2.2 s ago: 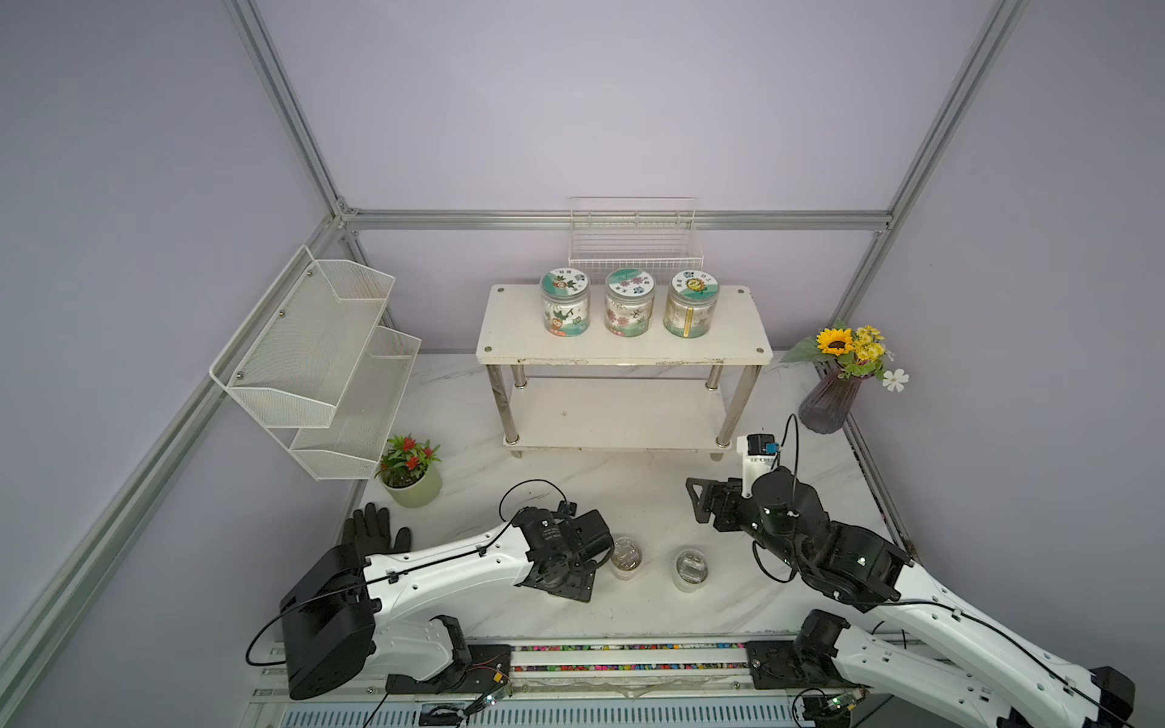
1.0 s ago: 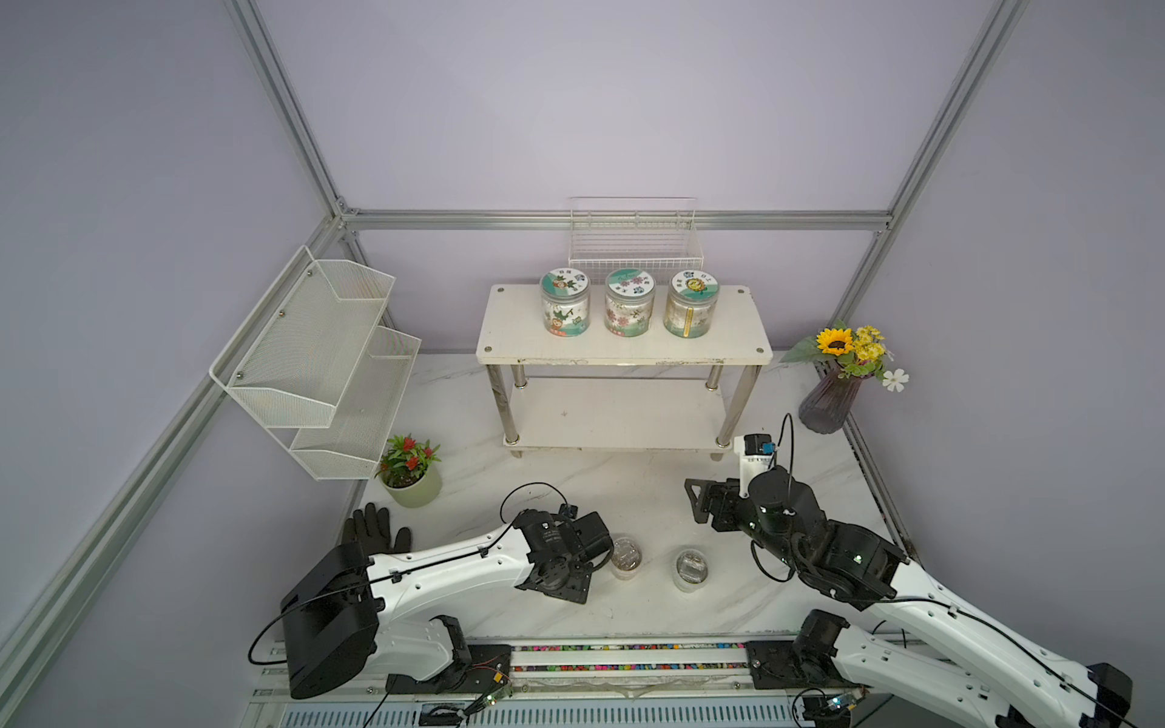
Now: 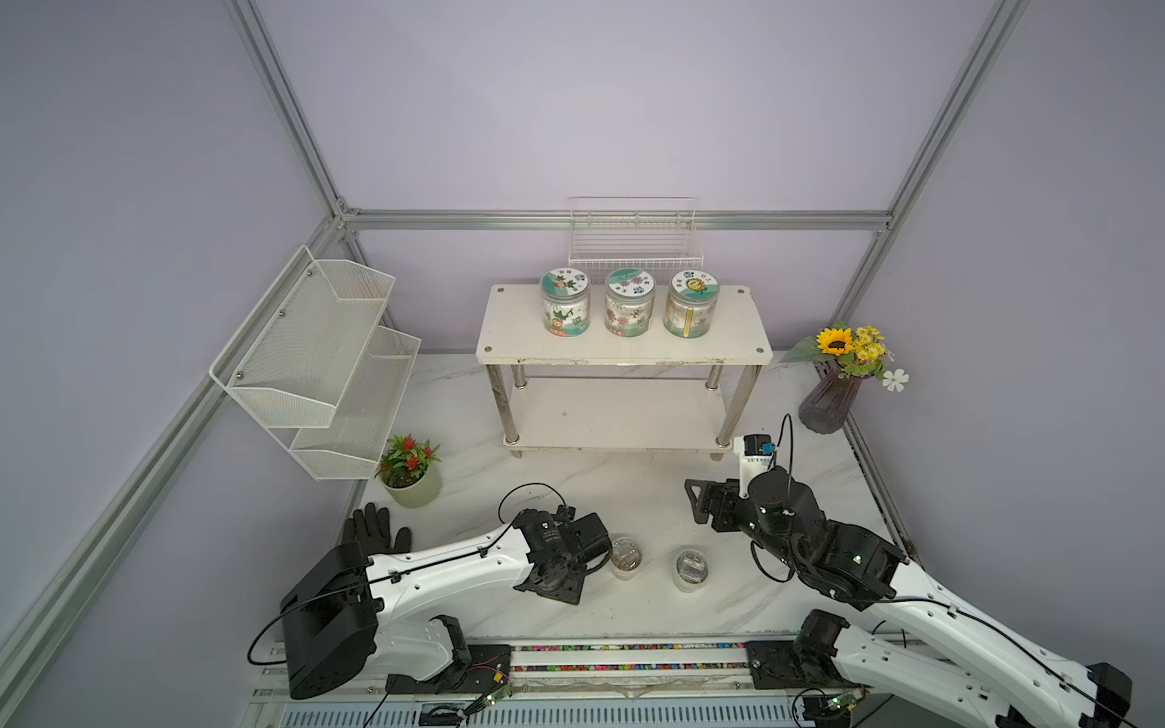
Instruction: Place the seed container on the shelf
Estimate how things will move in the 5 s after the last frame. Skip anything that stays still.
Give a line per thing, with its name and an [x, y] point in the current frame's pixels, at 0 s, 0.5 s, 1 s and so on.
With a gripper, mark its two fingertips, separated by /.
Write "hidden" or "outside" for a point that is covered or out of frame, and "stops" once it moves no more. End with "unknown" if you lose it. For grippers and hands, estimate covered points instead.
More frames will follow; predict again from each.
robot's left gripper: [535, 580]/[569, 589] [532, 571]/[567, 580] [532, 562]/[566, 571] [526, 533]/[560, 540] [519, 502]/[553, 506] [532, 522]/[566, 526] [535, 527]/[575, 531] [545, 529]/[580, 533] [550, 531]/[577, 535] [542, 513]/[567, 517] [539, 489]/[563, 493]

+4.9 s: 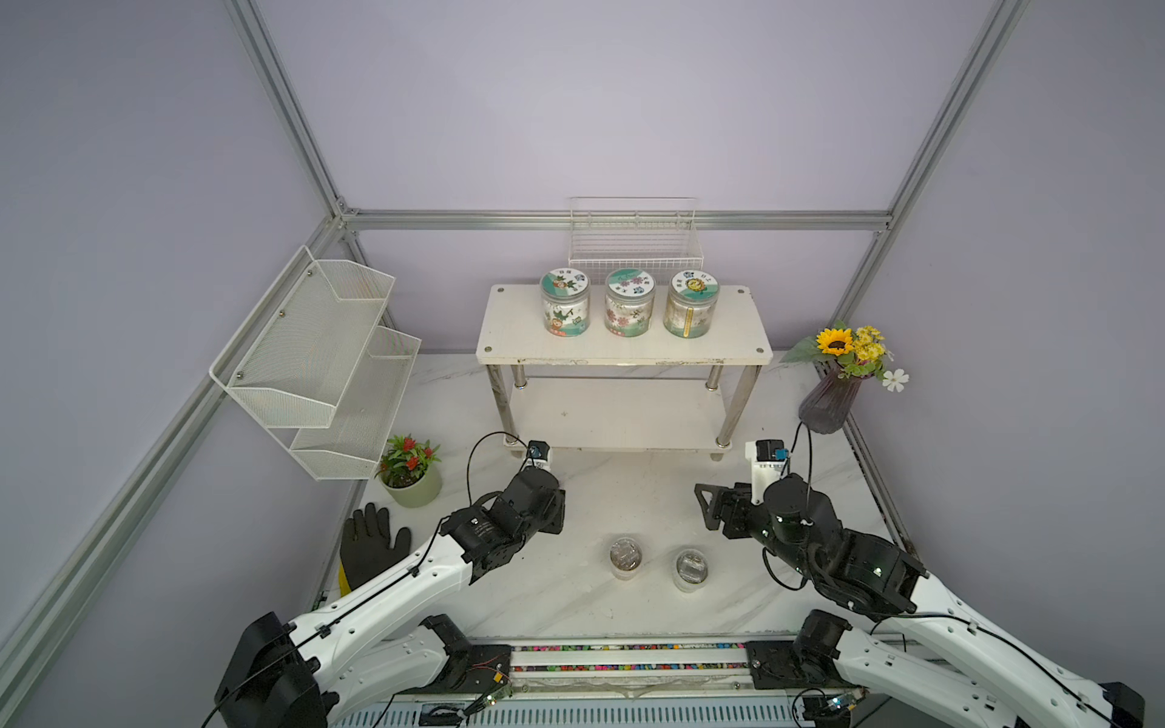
small clear seed container with purple label: hidden [559, 477] [562, 456] [564, 435] [566, 429] [567, 423] stops
robot's left gripper: [538, 492]/[562, 496] [544, 465]/[569, 469] [543, 440]/[567, 443] [550, 430]/[573, 432] [556, 426]/[579, 427] [560, 417]/[585, 419] [557, 423]/[583, 424] [554, 423]/[584, 423] [552, 424]/[585, 425] stops

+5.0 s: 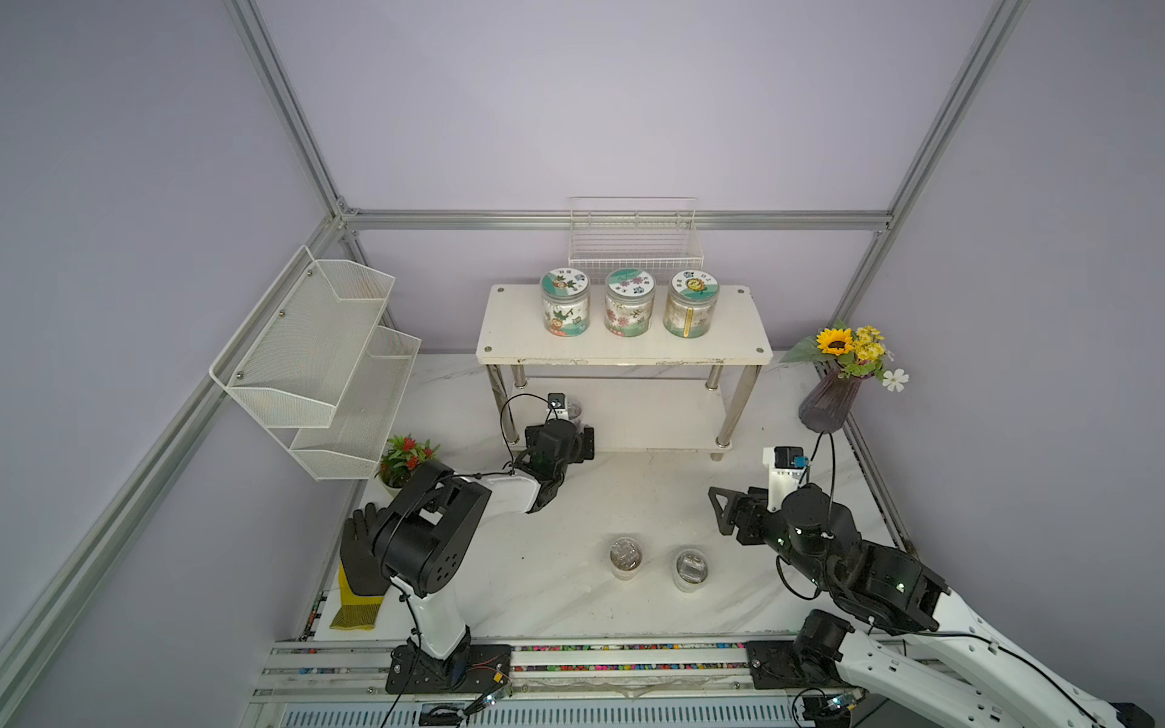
robot's left gripper: [545, 428]/[587, 429] [544, 432]/[586, 434] [544, 438]/[581, 441] [550, 424]/[583, 427] [545, 427]/[584, 431] [534, 412]/[580, 416] [533, 444]/[570, 449] [533, 497]/[568, 506] [526, 522]/[563, 532] stops
robot's right gripper: [709, 491]/[747, 491] [709, 491]/[748, 492] [709, 491]/[748, 492] [709, 491]/[748, 492] [711, 490]/[750, 491] [711, 490]/[750, 491] [712, 491]/[751, 493] [713, 495]/[752, 499] [699, 520]/[740, 525] [683, 546]/[726, 552] [673, 563]/[720, 566]

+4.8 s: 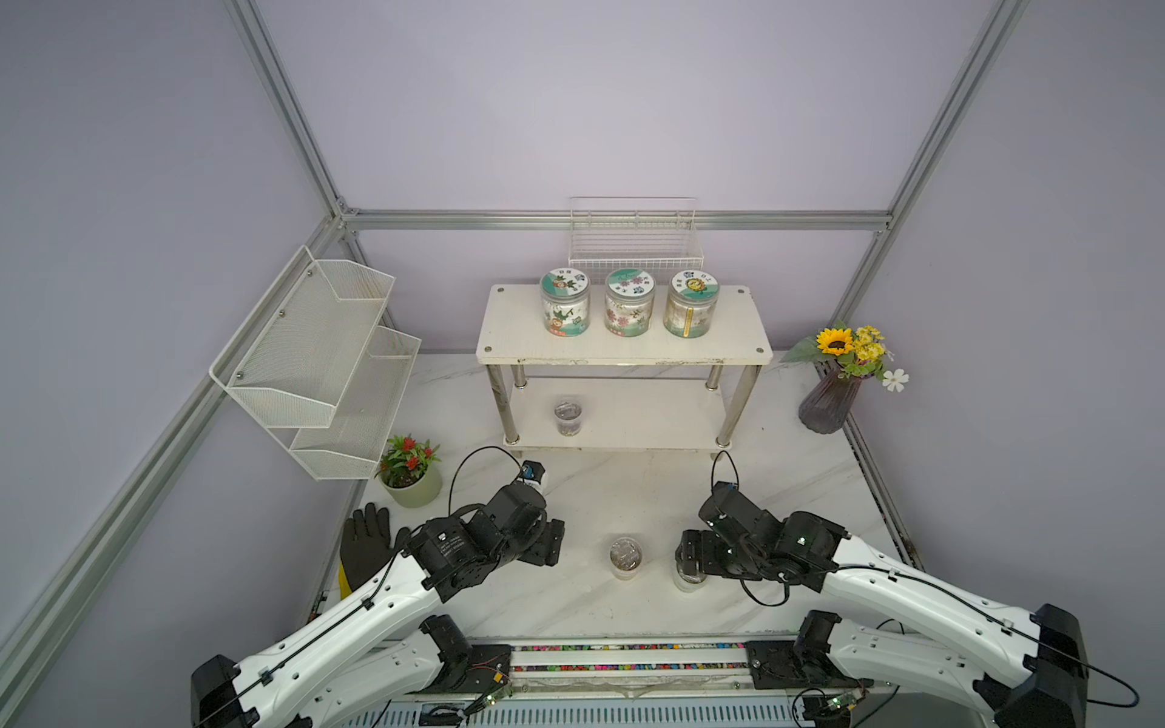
small clear seed container with teal label: [690, 568] [690, 568] [690, 568] [690, 568] [690, 568] hidden hidden [644, 535] stops
robot's left gripper: [523, 523]/[563, 533] [523, 522]/[563, 533] [524, 523]/[564, 533] [524, 523]/[564, 533] [524, 523]/[564, 533] [528, 521]/[567, 536] [581, 521]/[616, 568] [597, 519]/[628, 572] [609, 522]/[637, 577] [612, 520]/[640, 569] [616, 527]/[637, 562]
robot's right gripper: [677, 555]/[722, 561] [669, 572]/[718, 573] [669, 571]/[711, 571] [669, 572]/[713, 571] [671, 572]/[709, 571] [665, 555]/[702, 555] [643, 534]/[678, 532] [630, 542]/[660, 537] [625, 547]/[653, 540] stops

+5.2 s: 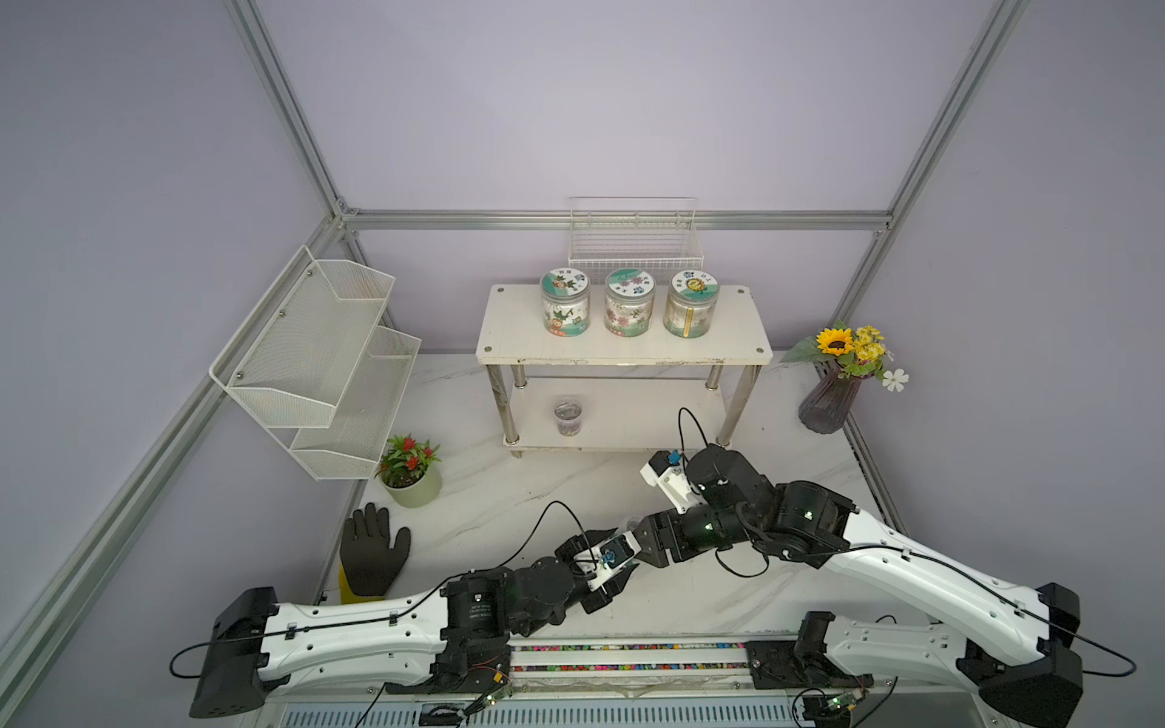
small clear seed container with teal label: [643, 541] [635, 537] [609, 520] [603, 511] [607, 510] [609, 510] [610, 512] [610, 513] [610, 513] [612, 513] [615, 502]
robot's left gripper: [619, 532]/[636, 560] [614, 529]/[631, 557] [589, 512]/[611, 535] [593, 510]/[614, 531] [596, 510]/[618, 530] [598, 510]/[619, 531] [599, 511]/[620, 532] [600, 511]/[621, 533] [598, 509]/[625, 537] [595, 505]/[628, 541] [587, 501]/[626, 544]
robot's right gripper: [622, 550]/[648, 542] [623, 539]/[657, 527] [639, 535]/[665, 507] [612, 531]/[632, 494] [599, 525]/[622, 493] [592, 524]/[615, 493] [587, 516]/[608, 488] [588, 513]/[606, 491] stops

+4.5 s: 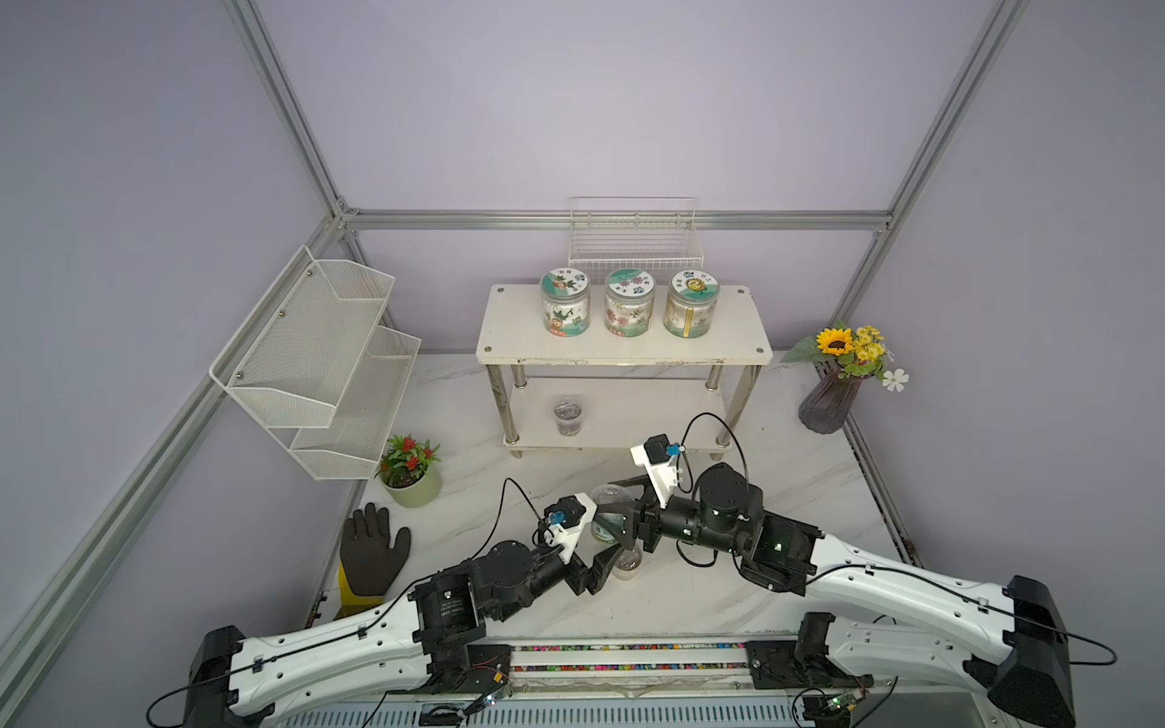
small clear seed container with teal label: [612, 513] [615, 502] [619, 491] [621, 472] [623, 440] [616, 424] stops
robot's left gripper: [595, 505]/[628, 541] [587, 501]/[626, 544] [540, 495]/[583, 533] [492, 484]/[543, 512] stops
robot's right gripper: [589, 512]/[606, 491] [594, 506]/[612, 485] [600, 492]/[621, 470] [590, 471]/[616, 449] [600, 434]/[624, 418] [594, 414]/[617, 399] stops

